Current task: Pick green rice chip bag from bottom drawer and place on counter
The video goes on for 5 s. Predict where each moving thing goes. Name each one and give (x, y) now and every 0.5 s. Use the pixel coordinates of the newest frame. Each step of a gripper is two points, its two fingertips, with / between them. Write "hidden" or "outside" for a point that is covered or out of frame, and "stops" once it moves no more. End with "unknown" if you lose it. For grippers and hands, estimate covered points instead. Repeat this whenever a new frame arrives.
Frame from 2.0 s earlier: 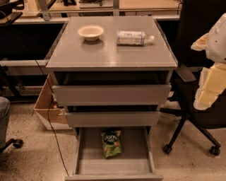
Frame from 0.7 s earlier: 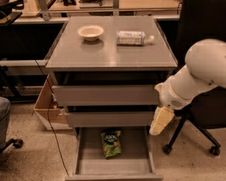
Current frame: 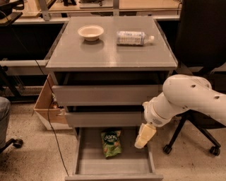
robot gripper: (138, 146)/(143, 104) (135, 147)/(141, 107) (127, 148)/(136, 111) (123, 150)/(132, 118) (120, 153)/(129, 124) (116, 157)/(126, 130) (115, 158)/(125, 131) (108, 158)/(118, 133) (105, 159)/(115, 136) (104, 159)/(114, 139) (105, 158)/(115, 139)

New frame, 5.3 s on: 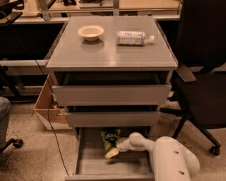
green rice chip bag: (111, 142) (111, 141) (110, 143) (111, 143) (113, 145) (118, 148) (128, 150) (138, 144) (142, 142) (144, 143) (151, 141)
robot gripper: (106, 157)/(115, 139) (106, 156)/(114, 140) (106, 156)/(114, 141) (108, 152)/(114, 142) (111, 151)/(115, 144) (116, 153)/(120, 145) (126, 154)/(130, 147) (137, 148)/(141, 141) (141, 146)/(145, 139) (143, 147)/(148, 140) (151, 146)/(156, 138)

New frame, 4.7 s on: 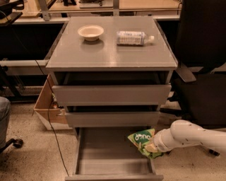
green rice chip bag: (146, 143) (155, 136) (164, 122) (167, 109) (170, 96) (170, 78) (163, 52) (149, 39) (139, 37) (132, 43) (130, 45)
robot gripper: (145, 147)/(150, 140) (154, 142)/(159, 134) (165, 130)/(170, 120) (168, 118)/(173, 108) (171, 106)/(176, 95) (171, 90)/(176, 78) (166, 64)/(171, 52) (150, 49)/(156, 37) (140, 46)/(145, 34) (134, 49)/(138, 39) (130, 57)/(136, 40)

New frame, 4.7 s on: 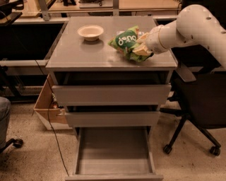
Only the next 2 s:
robot gripper: (133, 51)/(136, 41) (129, 60)/(135, 40) (129, 66)/(137, 35) (139, 70)/(146, 28) (163, 69)/(170, 22)

